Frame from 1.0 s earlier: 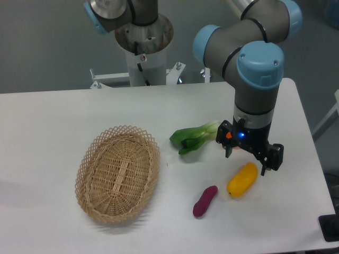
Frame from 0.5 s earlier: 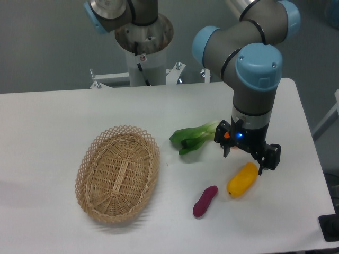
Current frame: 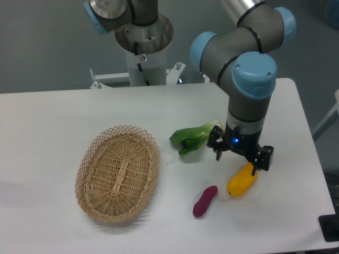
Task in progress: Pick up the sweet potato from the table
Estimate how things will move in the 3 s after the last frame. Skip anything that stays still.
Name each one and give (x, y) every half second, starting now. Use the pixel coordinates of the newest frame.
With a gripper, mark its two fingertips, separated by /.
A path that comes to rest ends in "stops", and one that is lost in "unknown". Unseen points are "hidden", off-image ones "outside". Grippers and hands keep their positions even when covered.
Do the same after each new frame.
purple sweet potato: (205, 201) (205, 201) (205, 201) (205, 201) (205, 201) (211, 204) (222, 184)
gripper: (254, 171)/(221, 157) (236, 183)/(205, 171) (226, 199)/(199, 187) (218, 201)/(193, 187) (210, 200)/(202, 196) (216, 204)/(210, 201) (227, 187)/(221, 184)

